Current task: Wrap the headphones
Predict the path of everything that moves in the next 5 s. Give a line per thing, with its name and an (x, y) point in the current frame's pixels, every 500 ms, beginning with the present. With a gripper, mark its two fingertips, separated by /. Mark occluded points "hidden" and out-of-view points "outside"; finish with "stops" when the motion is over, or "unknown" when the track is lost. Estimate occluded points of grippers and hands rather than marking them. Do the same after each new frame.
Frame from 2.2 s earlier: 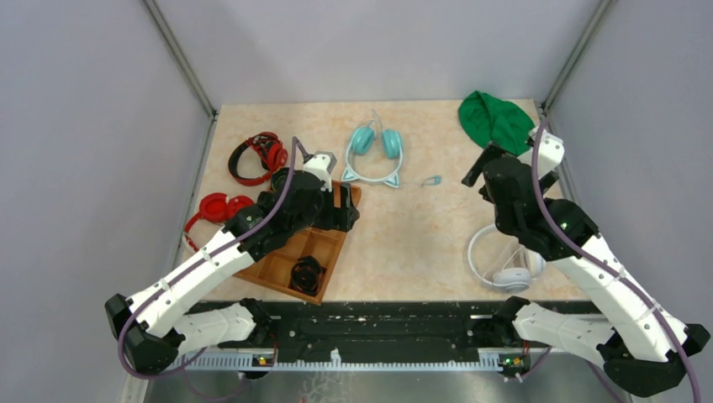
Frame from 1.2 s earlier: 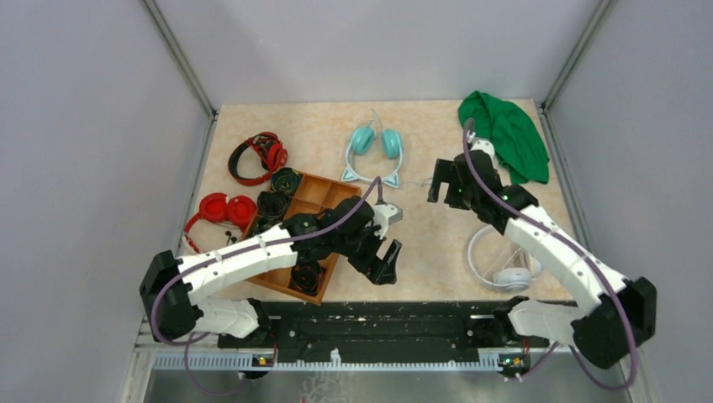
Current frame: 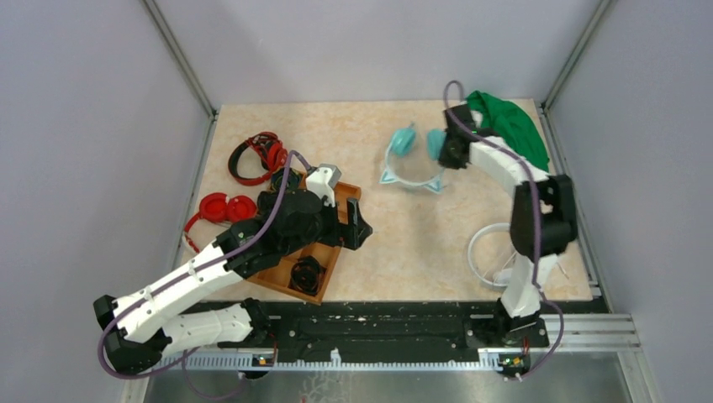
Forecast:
teal cat-ear headphones: (414, 159) (458, 129) (428, 193) (414, 228) (416, 222) (415, 219) (416, 219) (415, 210) (394, 188) (368, 174) (350, 173)
robot's left gripper: (340, 222)/(370, 229) (345, 222)/(375, 231) (323, 216)/(355, 218) (324, 226)/(357, 223) (341, 241)/(374, 238) (377, 230)/(405, 225) (377, 228)/(390, 224) (386, 211)/(386, 211) (362, 162)/(362, 162) (329, 162)/(329, 162) (315, 157)/(315, 157)
robot's right gripper: (444, 165)/(445, 166) (498, 135)/(500, 135) (434, 198)/(435, 199) (444, 248)/(448, 253) (427, 210)/(447, 226) (480, 208)/(503, 226) (483, 213)/(507, 230) (492, 217)/(518, 232) (474, 201)/(506, 208) (452, 163)/(485, 161) (428, 173)/(458, 169)

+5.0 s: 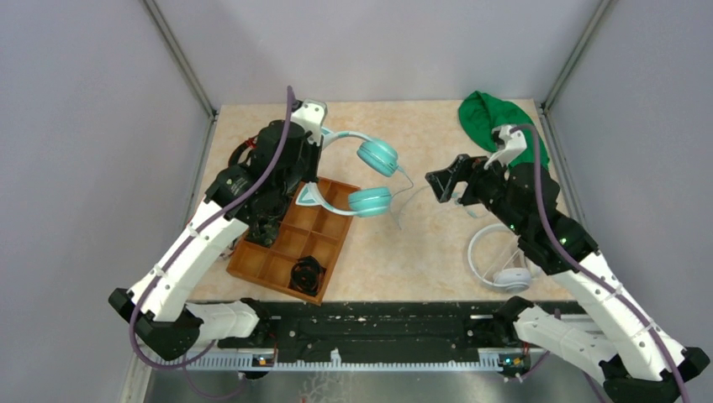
teal cat-ear headphones: (349, 173) (348, 149) (346, 123) (349, 119) (352, 119) (356, 122) (364, 131) (374, 146) (381, 175) (381, 200) (373, 214)
robot's left gripper: (315, 156)/(315, 156) (304, 122)/(304, 122) (306, 113)/(306, 113) (308, 110)/(308, 110) (312, 111)/(312, 111) (316, 114)/(316, 114) (325, 142)/(325, 142) (340, 159)/(340, 159) (347, 184)/(347, 184) (353, 198)/(353, 198) (347, 199)/(347, 199)
robot's right gripper: (428, 174)/(458, 170) (397, 249)/(418, 233) (389, 217)/(414, 198) (400, 197)/(427, 178) (387, 175)/(410, 160) (388, 188)/(389, 188) (404, 234)/(405, 234) (388, 244)/(388, 243) (370, 231)/(370, 231) (387, 213)/(387, 213) (403, 214)/(404, 214)

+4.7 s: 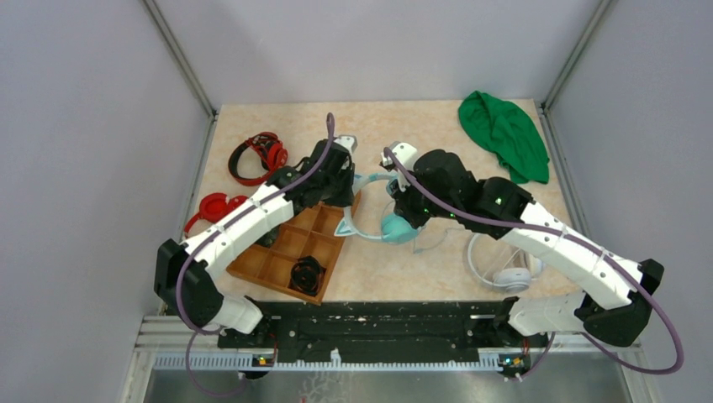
teal cat-ear headphones: (379, 208) (368, 218) (372, 227) (367, 216) (371, 208) (362, 220) (360, 236) (359, 247) (361, 251) (367, 242) (372, 220)
robot's left gripper: (352, 199)/(352, 199) (347, 200)/(347, 200) (352, 209)/(352, 209) (344, 204)/(344, 204) (345, 195)/(345, 195) (339, 205)/(339, 205) (340, 211)/(340, 211) (343, 222)/(343, 222) (346, 225)/(346, 225) (350, 218)/(350, 218) (349, 194)/(349, 194)
robot's right gripper: (395, 210)/(396, 210) (406, 212)/(407, 212) (412, 205)/(413, 205) (403, 207)/(403, 206) (386, 211)/(387, 210) (392, 197)/(393, 197) (401, 197)/(401, 196) (411, 194)/(412, 194) (435, 194)/(436, 193) (442, 204)/(442, 203) (434, 203)/(434, 203)

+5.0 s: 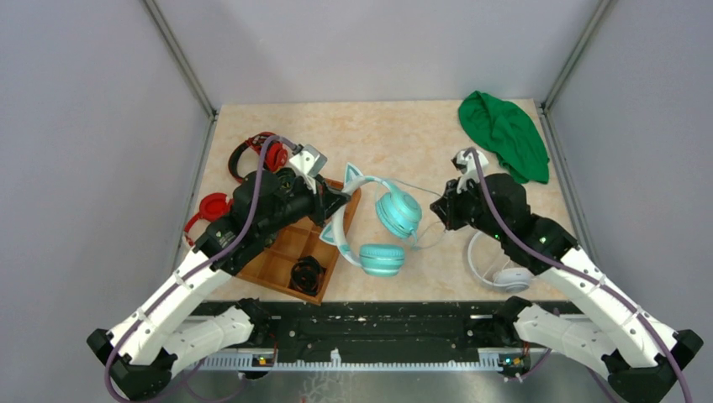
teal cat-ear headphones: (372, 220) (373, 212) (377, 185) (379, 164) (380, 159) (380, 156) (369, 143) (355, 158) (358, 188) (365, 216) (372, 234)
robot's left gripper: (349, 195)/(349, 195) (348, 190)/(348, 190) (348, 165)/(348, 165) (347, 143)/(347, 143) (347, 137)/(347, 137) (347, 137)/(347, 137) (336, 127)/(336, 127) (314, 151)/(314, 151) (320, 178)/(320, 178) (344, 197)/(344, 197) (353, 207)/(353, 207)
robot's right gripper: (432, 204)/(432, 204) (443, 195)/(444, 195) (408, 215)/(421, 211) (406, 219)/(424, 210) (400, 226)/(422, 212) (395, 225)/(408, 218) (377, 245)/(377, 245) (362, 265)/(362, 264) (391, 223)/(392, 222) (424, 199)/(424, 198) (424, 191)/(425, 190)

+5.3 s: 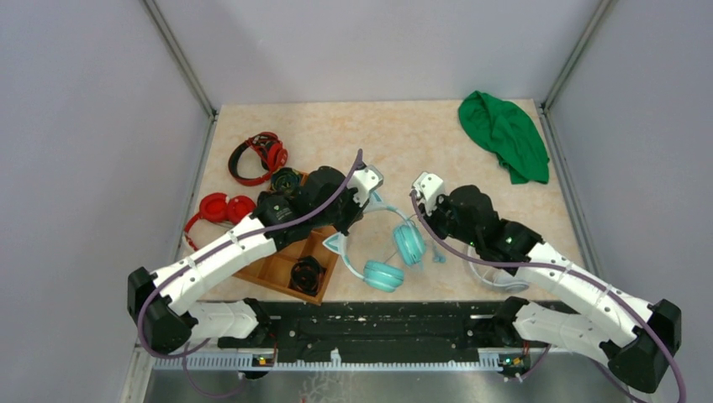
teal cat-ear headphones: (375, 242) (377, 222) (376, 178) (375, 176) (374, 174) (371, 161) (367, 152) (371, 175) (375, 200) (376, 219) (375, 229)
robot's left gripper: (361, 215)/(361, 215) (360, 199)/(360, 199) (344, 158)/(344, 158) (340, 156)/(340, 156) (342, 154)/(342, 154) (330, 145)/(330, 145) (321, 148)/(321, 148) (333, 168)/(333, 168) (345, 194)/(345, 194) (352, 205)/(352, 205) (355, 213)/(355, 213)
robot's right gripper: (419, 217)/(421, 214) (419, 219)/(431, 208) (406, 218)/(426, 205) (396, 224)/(412, 211) (390, 207)/(391, 206) (376, 225)/(377, 224) (376, 236)/(377, 235) (385, 225)/(386, 224) (395, 221)/(395, 220) (396, 218)/(396, 218) (389, 220)/(390, 219)

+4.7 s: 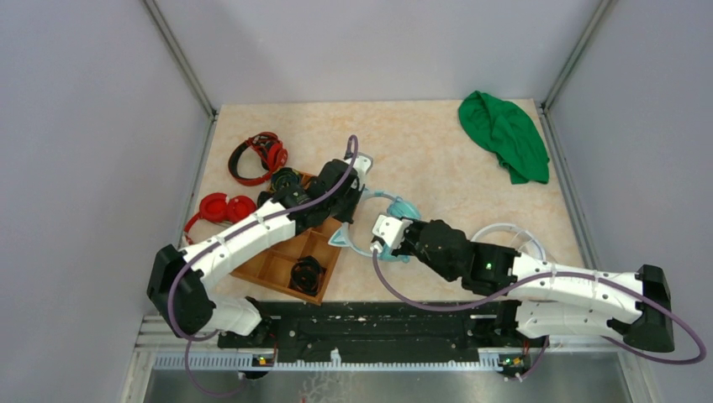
teal cat-ear headphones: (375, 225) (375, 232) (375, 235) (377, 238) (378, 242) (377, 243) (377, 245) (377, 246) (374, 247) (371, 250) (371, 255)
robot's left gripper: (352, 209)/(352, 209) (358, 216)/(358, 216) (358, 219)/(358, 219) (362, 222)/(362, 222) (365, 225)/(365, 225) (363, 226)/(363, 226) (364, 229)/(364, 229) (363, 229)/(363, 229) (362, 228)/(362, 228) (361, 229)/(361, 229) (363, 234)/(363, 234)
robot's right gripper: (395, 218)/(396, 217) (386, 221)/(387, 220) (393, 220)/(394, 219) (390, 216)/(390, 215) (389, 213)/(389, 212) (398, 210)/(398, 209) (400, 208)/(400, 207) (408, 208)/(408, 207) (412, 219)/(413, 214) (416, 237)/(422, 221) (416, 245)/(424, 225)

